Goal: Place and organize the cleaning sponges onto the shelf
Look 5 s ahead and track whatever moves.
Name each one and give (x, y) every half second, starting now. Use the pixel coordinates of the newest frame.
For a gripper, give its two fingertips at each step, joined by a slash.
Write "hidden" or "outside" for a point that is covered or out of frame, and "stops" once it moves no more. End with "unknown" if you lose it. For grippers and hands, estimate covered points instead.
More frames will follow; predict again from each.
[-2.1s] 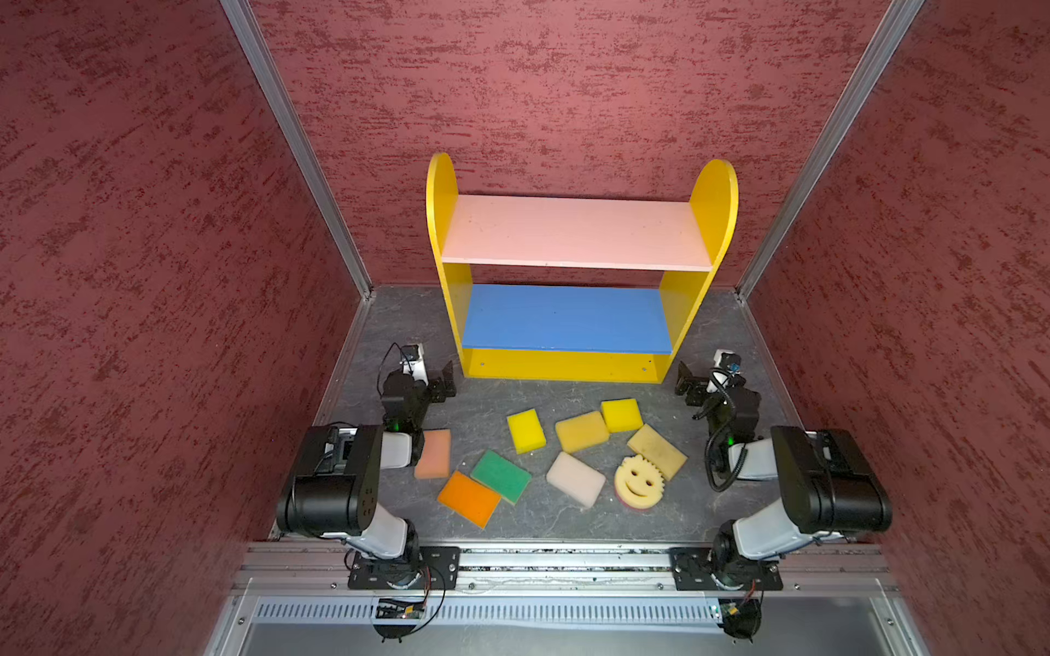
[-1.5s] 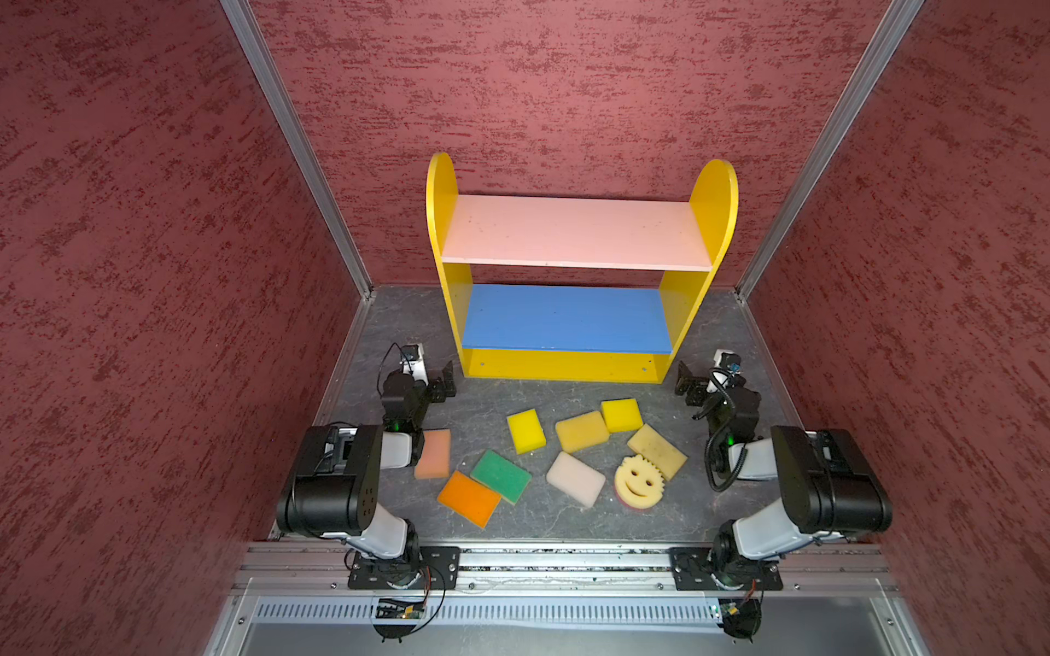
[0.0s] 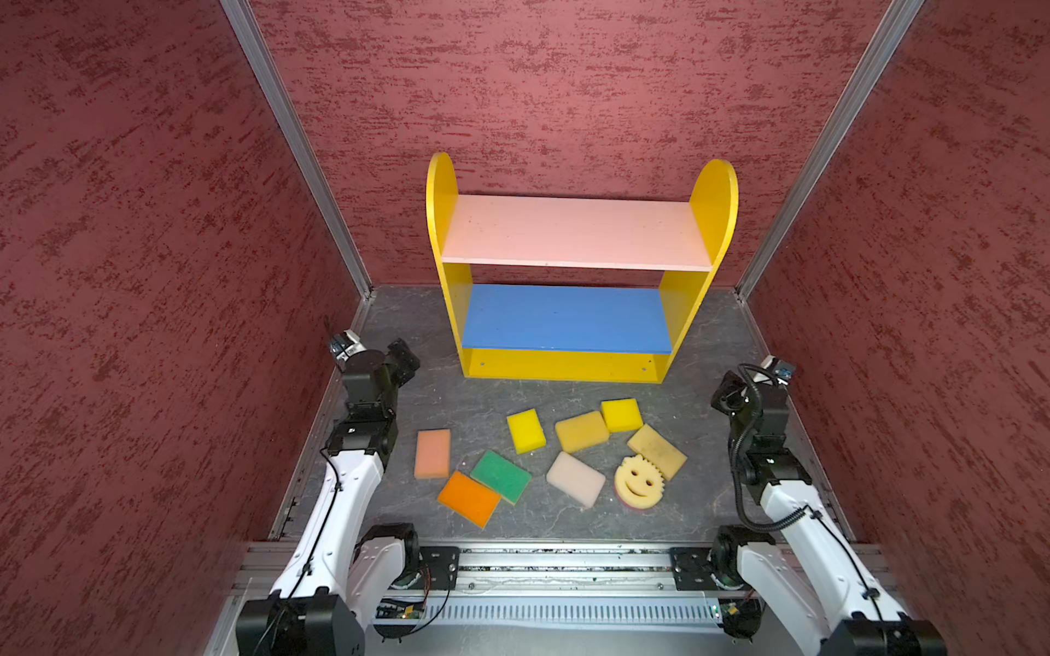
robot's left gripper: (374, 363)/(403, 341) (444, 354)/(445, 354) (469, 347)/(470, 346) (472, 337)/(473, 336) (476, 334)/(477, 333) (497, 338)/(497, 338) (479, 383)/(485, 381) (480, 414)/(493, 409) (483, 411)/(496, 406) (457, 422)/(471, 414) (439, 439)/(460, 425)
robot's right gripper: (727, 373)/(745, 383) (699, 374)/(699, 374) (684, 351)/(684, 351) (679, 332)/(679, 332) (680, 324)/(680, 324) (688, 345)/(688, 345) (673, 371)/(677, 372) (624, 412)/(634, 411) (563, 445)/(572, 442) (515, 470)/(529, 460) (513, 475)/(526, 466)

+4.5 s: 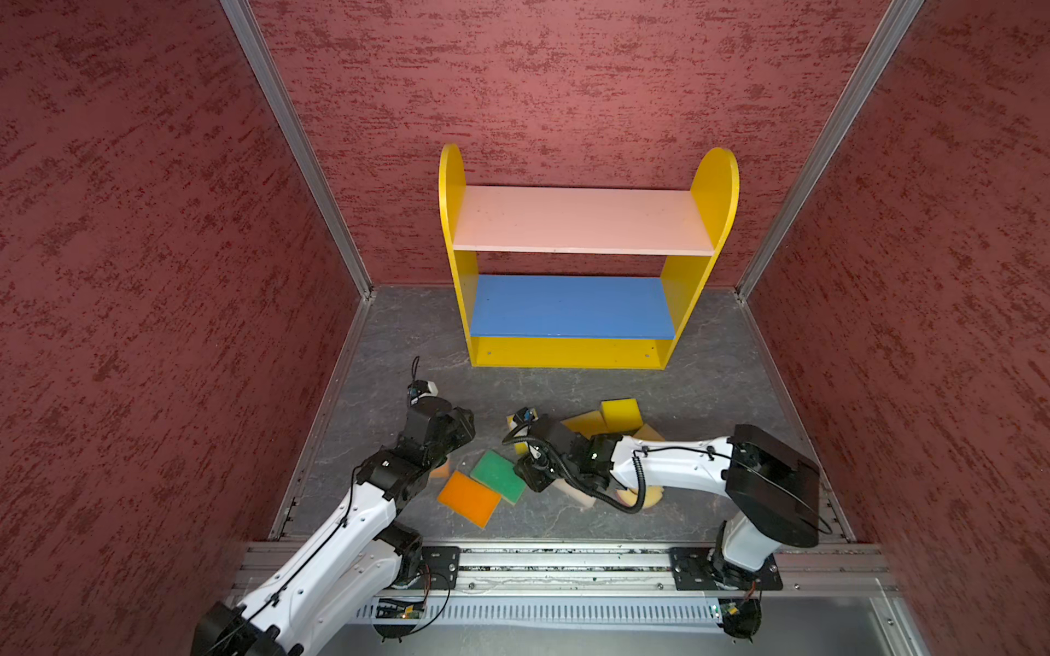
green sponge: (499, 476) (498, 474) (497, 473) (497, 467) (521, 420) (560, 392) (576, 392) (571, 396) (546, 393) (517, 374) (511, 361)
small bright yellow sponge: (527, 431) (527, 431) (527, 431) (527, 431) (527, 431) (527, 431) (525, 430) (507, 428) (441, 426) stops
robot's left gripper: (457, 422)/(471, 414) (439, 439)/(460, 425) (441, 439)/(463, 424) (449, 428)/(471, 414) (455, 419)/(478, 406) (491, 416)/(518, 408) (517, 422)/(530, 419) (497, 408)/(501, 407) (413, 428)/(425, 416) (407, 423)/(430, 400) (450, 411)/(462, 403)
robot's right gripper: (515, 470)/(528, 460) (513, 475)/(526, 466) (507, 474)/(518, 467) (514, 464)/(514, 464) (522, 425)/(522, 425) (587, 389)/(587, 389) (593, 400)/(593, 400) (587, 403)/(587, 403) (561, 398)/(561, 398) (527, 379)/(527, 379) (523, 366)/(523, 366)

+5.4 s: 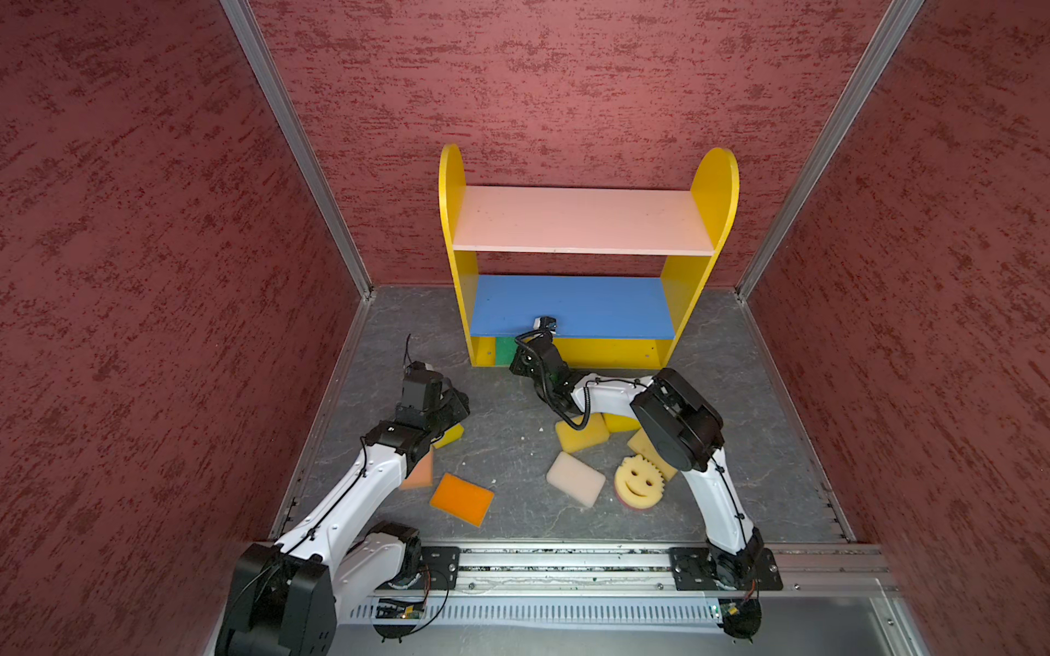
robot's left gripper: (456, 405)/(467, 397) (452, 407)/(465, 399) (449, 406)/(462, 397) (441, 409)/(457, 399) (437, 416)/(452, 405) (435, 421)/(450, 410) (435, 422)/(451, 411) (436, 423)/(452, 412) (436, 423)/(452, 411) (436, 422)/(452, 410) (438, 420)/(459, 406)
robot's right gripper: (521, 347)/(521, 347) (520, 342)/(523, 343) (520, 350)/(524, 351) (511, 387)/(515, 387) (509, 385)/(509, 385) (508, 372)/(508, 372) (507, 361)/(507, 361) (511, 360)/(511, 360) (514, 359)/(514, 359) (523, 367)/(523, 367) (556, 375)/(557, 376)

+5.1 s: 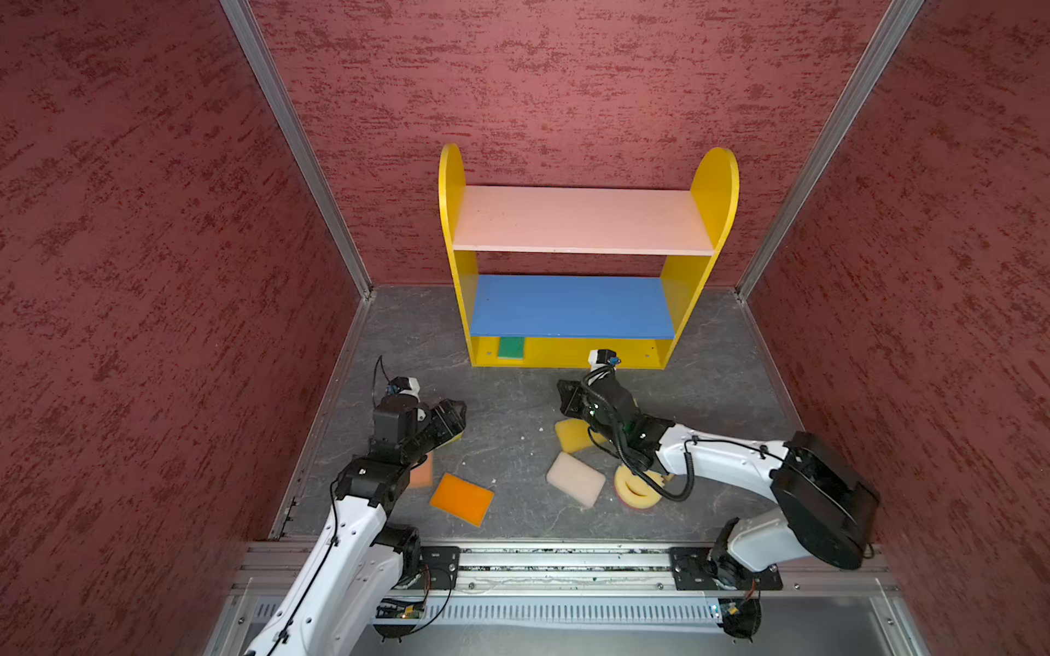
golden yellow rectangular sponge: (582, 431) (582, 431) (582, 431) (566, 425) (545, 415) (547, 415) (554, 415) stops
robot's left gripper: (438, 421)/(464, 405) (453, 429)/(484, 417) (471, 445)/(497, 435) (469, 449)/(495, 438) (481, 442)/(509, 430) (507, 428)/(536, 418) (524, 417)/(552, 409) (540, 420)/(560, 416) (541, 410)/(566, 406) (549, 403)/(575, 399) (548, 402)/(574, 399)
robot's right gripper: (558, 384)/(562, 385) (566, 439)/(585, 443) (580, 455)/(604, 462) (561, 420)/(582, 426) (571, 417)/(595, 419) (625, 423)/(640, 428) (607, 420)/(623, 424) (606, 417)/(621, 420) (636, 433)/(655, 437) (644, 445)/(666, 453) (636, 468)/(655, 475)

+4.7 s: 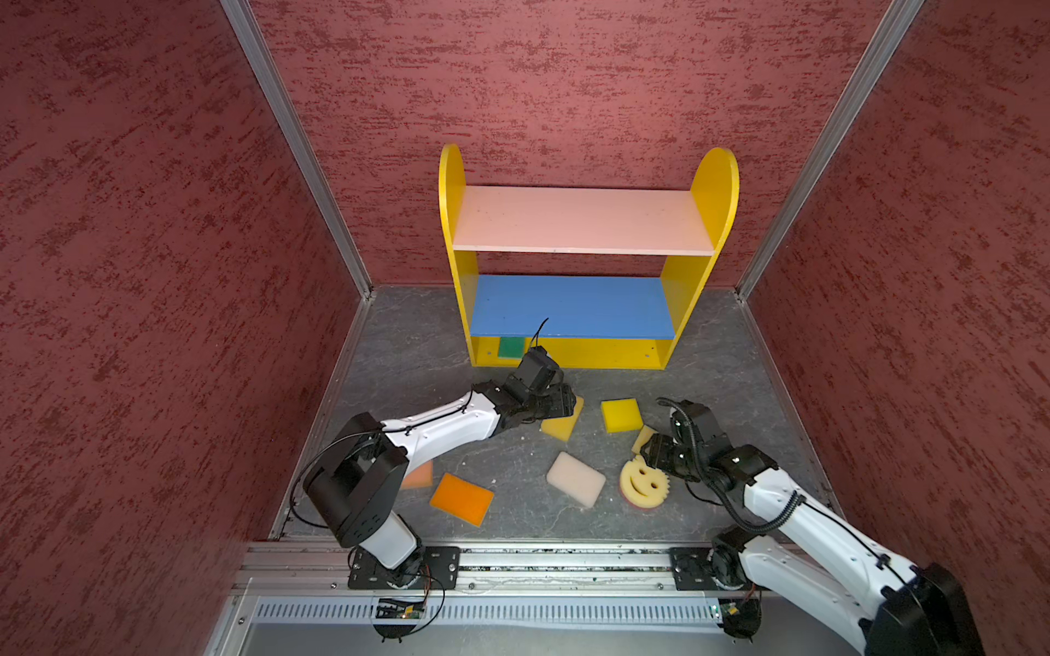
round yellow and pink smiley sponge: (643, 482) (627, 480) (602, 464) (581, 427) (568, 404) (542, 384) (537, 373) (544, 378) (551, 386) (546, 380) (549, 389)
robot's left gripper: (549, 403)/(575, 400) (548, 402)/(573, 399) (546, 396)/(574, 393) (559, 404)/(591, 404) (570, 409)/(582, 408) (542, 389)/(552, 385) (539, 381)/(546, 374) (545, 405)/(553, 396) (545, 406)/(558, 394) (510, 385)/(537, 364) (433, 365)/(466, 354)
robot's right gripper: (641, 451)/(662, 459) (627, 467)/(640, 471) (606, 447)/(611, 449) (582, 411)/(584, 412) (573, 383)/(575, 385) (602, 382)/(634, 379) (553, 414)/(592, 387) (527, 416)/(557, 383) (544, 405)/(552, 395) (546, 395)/(554, 387) (552, 397)/(557, 394)

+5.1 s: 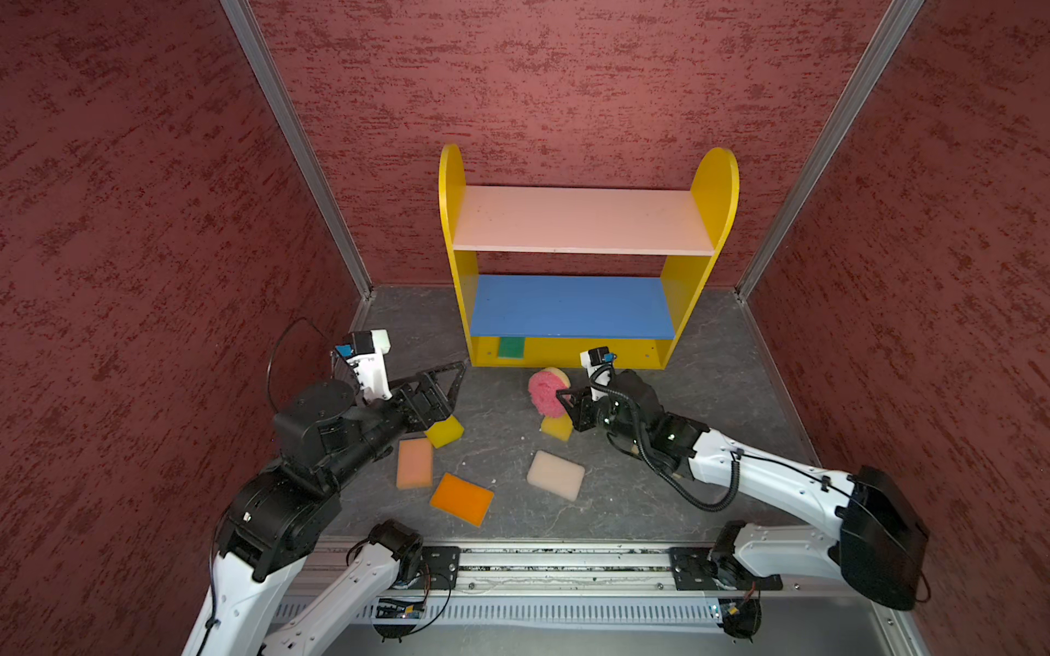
round yellow and pink smiley sponge: (550, 392) (559, 376) (558, 358) (559, 346) (558, 342) (562, 344) (564, 346) stops
robot's left gripper: (429, 375)/(464, 365) (429, 408)/(466, 407) (444, 421)/(477, 427) (430, 429)/(464, 437) stops
robot's right gripper: (557, 394)/(562, 393) (567, 376)/(570, 378) (569, 363)/(571, 366) (569, 346)/(570, 350) (569, 345)/(571, 348) (572, 345)/(577, 359) (574, 341)/(581, 360) (572, 352)/(581, 370) (570, 353)/(581, 370) (576, 377)/(576, 377) (571, 368)/(571, 368)

